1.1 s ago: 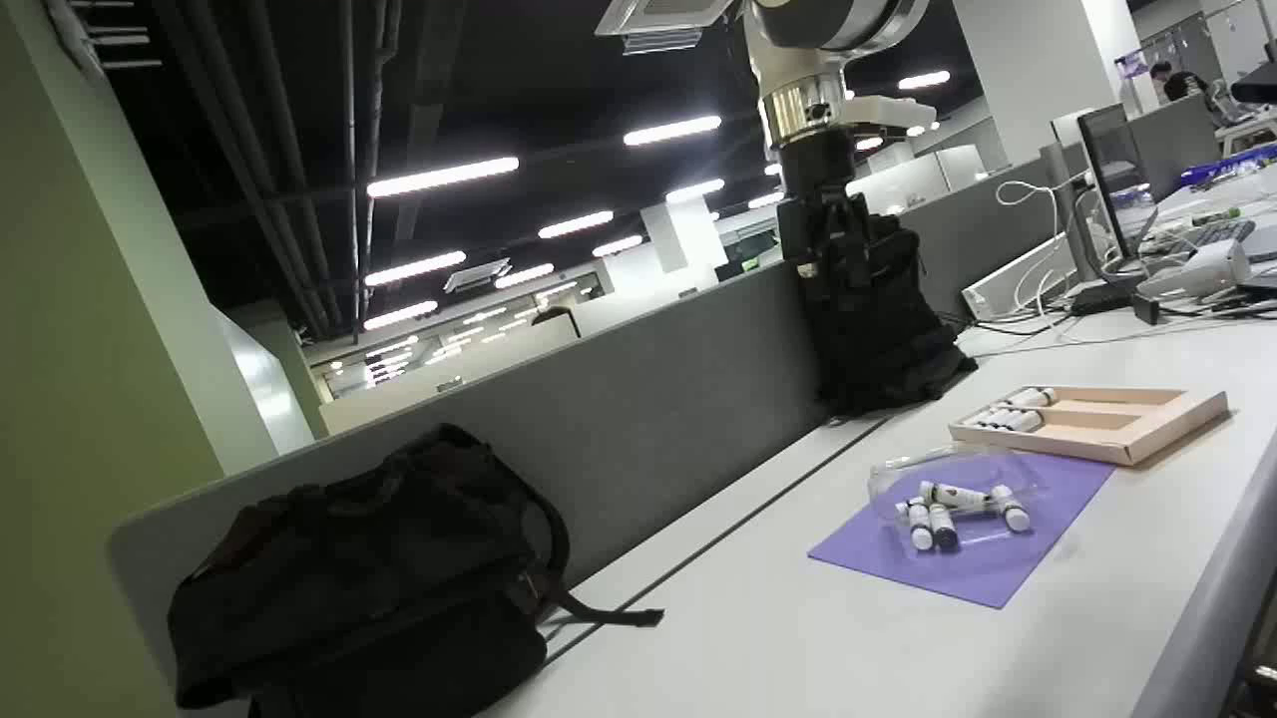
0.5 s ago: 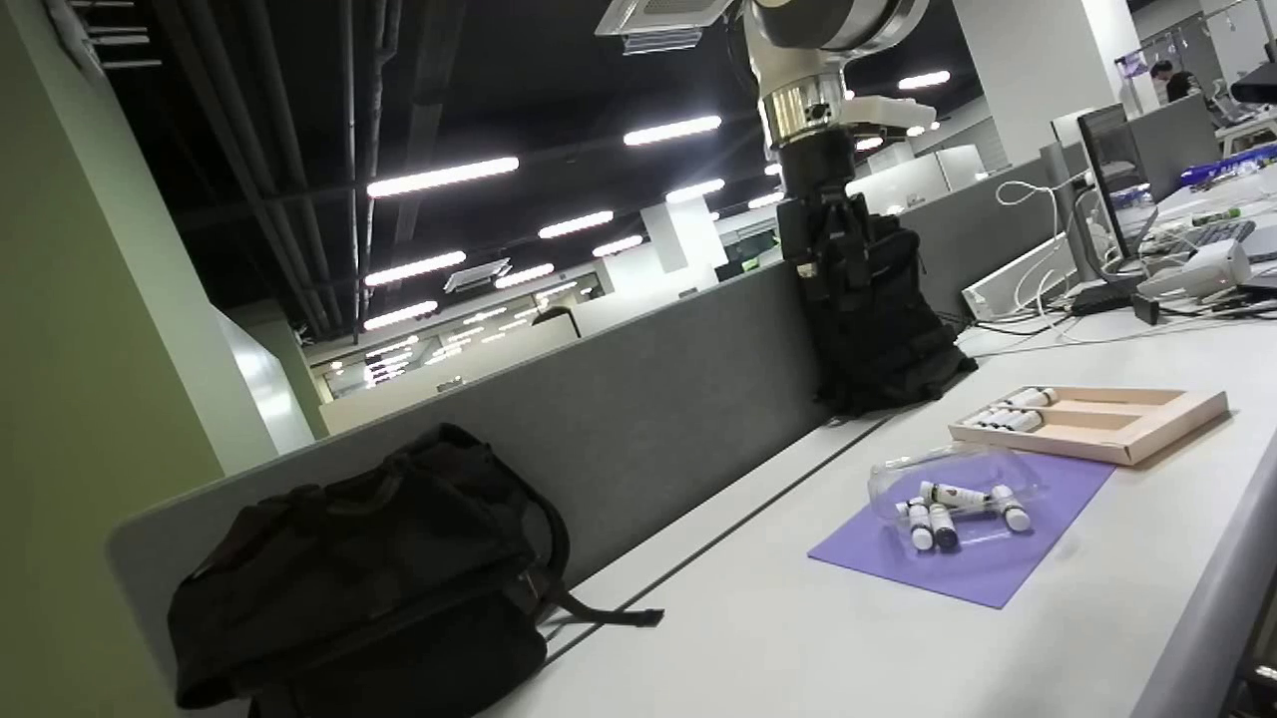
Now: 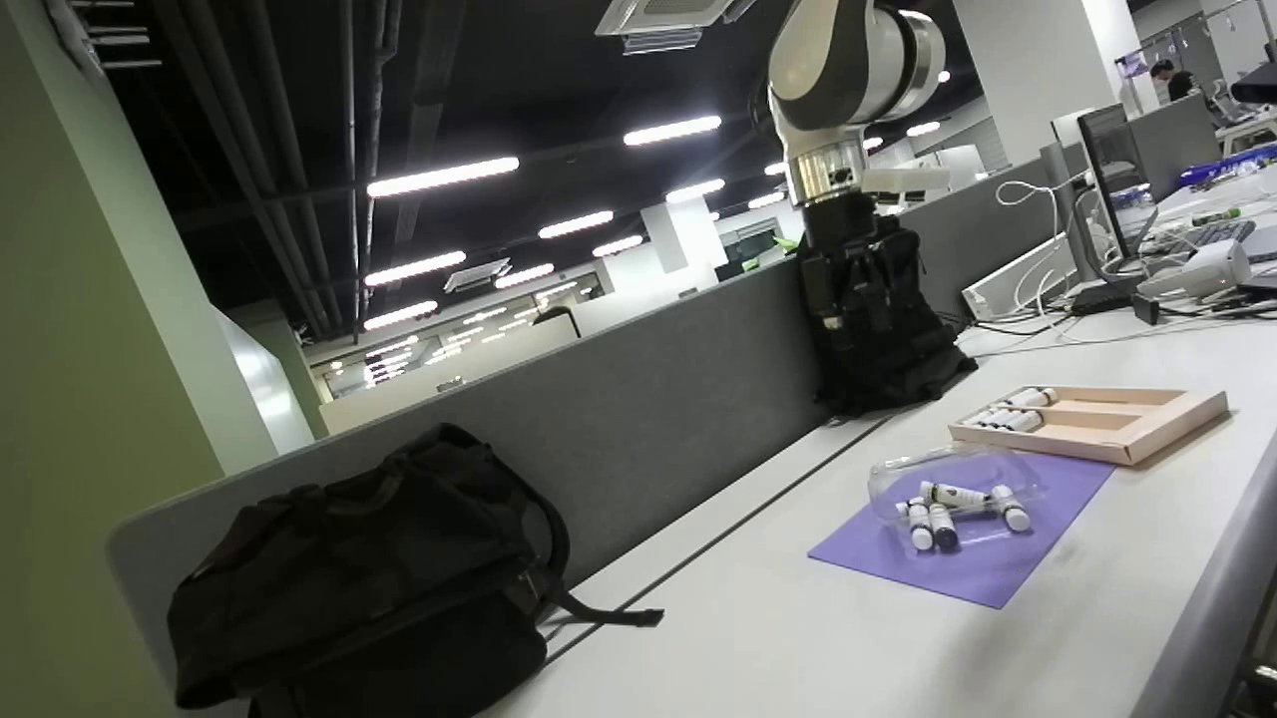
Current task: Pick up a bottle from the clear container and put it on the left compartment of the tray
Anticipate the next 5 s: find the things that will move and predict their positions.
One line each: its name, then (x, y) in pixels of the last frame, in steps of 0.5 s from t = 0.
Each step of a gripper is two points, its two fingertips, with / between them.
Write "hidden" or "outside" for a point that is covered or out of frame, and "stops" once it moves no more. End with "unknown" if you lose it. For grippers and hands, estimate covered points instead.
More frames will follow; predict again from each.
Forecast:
white bottle with dark band: (956, 497) (956, 497) (956, 497) (956, 497) (956, 497) (957, 498) (960, 501) (964, 502) (974, 471) (994, 416) (1013, 388)
gripper: (878, 328)/(844, 344) (923, 398)/(900, 420) (948, 433)/(930, 458) (944, 436)/(927, 462) (939, 467)/(935, 495) (951, 476)/(951, 505) (956, 484)/(955, 510) (958, 499)/(958, 510) (961, 481)/(961, 488) (1005, 394)/(1015, 399) (1017, 360)/(1029, 364)

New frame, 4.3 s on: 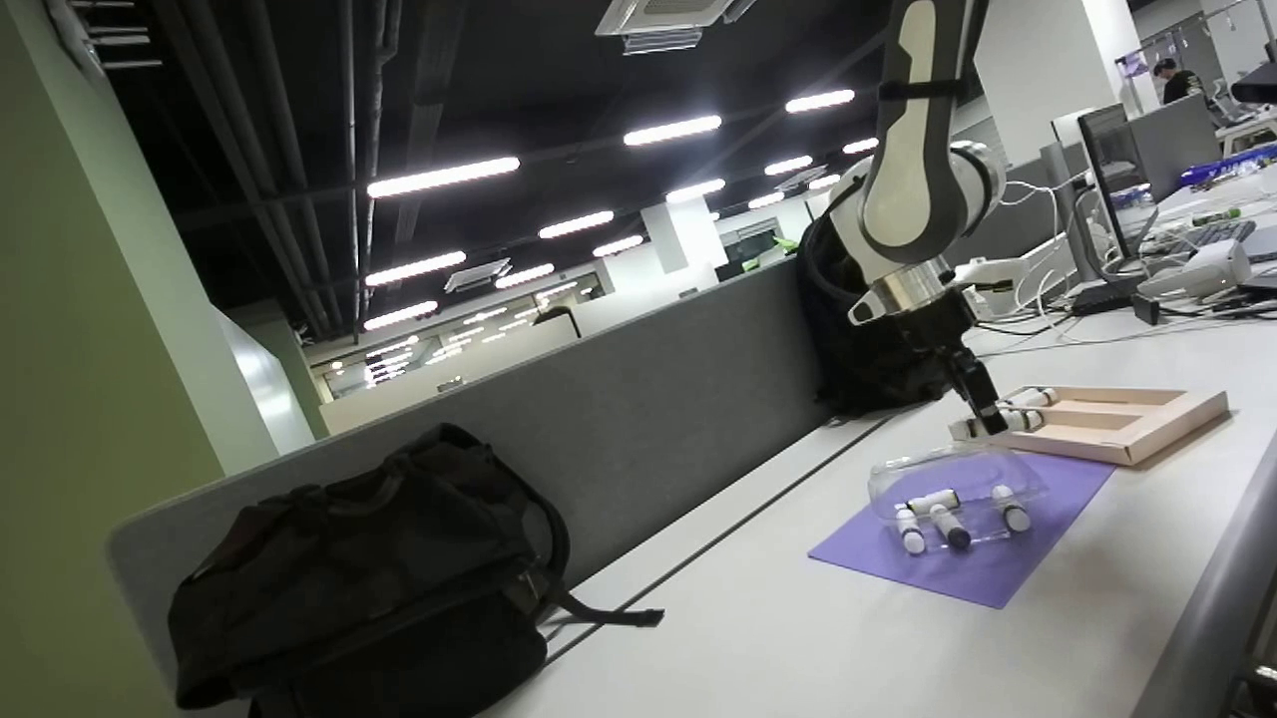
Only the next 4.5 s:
white bottle with dark band: (988, 425) (1007, 397) (1026, 370) (1050, 363) (1057, 377) (1060, 384) (1061, 392) (1061, 411) (1066, 419) (1072, 427)
gripper: (988, 426)/(995, 431) (1018, 359)/(1030, 363) (1018, 360)/(1031, 364) (1041, 361)/(1056, 364) (1054, 375)/(1070, 378) (1053, 383)/(1070, 386) (1057, 391)/(1074, 393) (1051, 409)/(1067, 412) (1053, 419)/(1070, 423) (1060, 428)/(1079, 432)

